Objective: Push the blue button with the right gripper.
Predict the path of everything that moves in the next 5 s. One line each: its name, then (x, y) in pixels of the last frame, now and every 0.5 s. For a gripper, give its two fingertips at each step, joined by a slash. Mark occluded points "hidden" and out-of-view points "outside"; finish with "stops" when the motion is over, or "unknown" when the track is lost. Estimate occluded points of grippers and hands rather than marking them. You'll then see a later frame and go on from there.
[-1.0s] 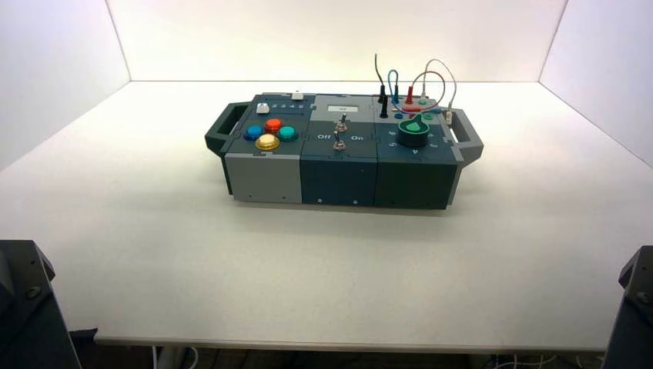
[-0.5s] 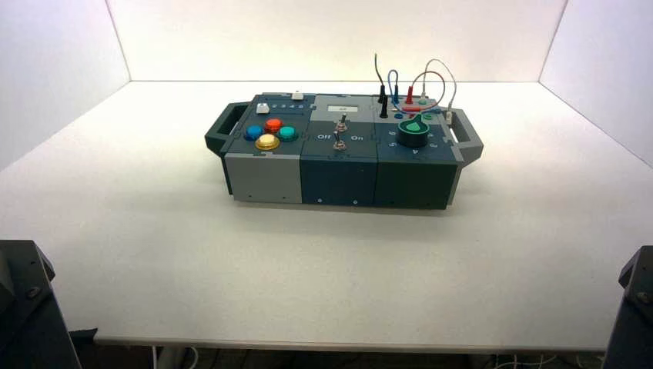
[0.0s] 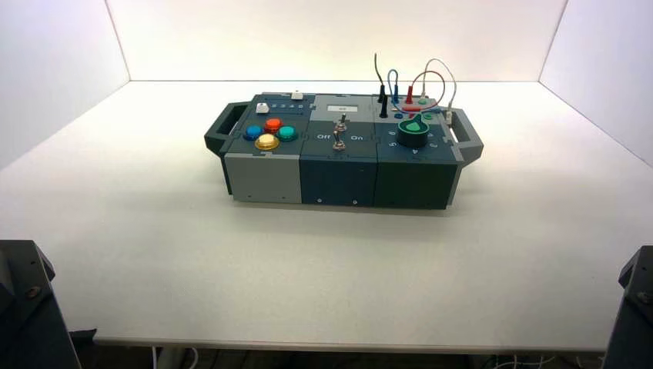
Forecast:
robot's right gripper: outside outside outside (329, 30)/(329, 30) (288, 50)/(289, 49) (259, 74)/(260, 74) (244, 89)/(245, 89) (239, 108)/(240, 108) (239, 120)/(239, 120) (240, 127)/(241, 127) (238, 115)/(238, 115)

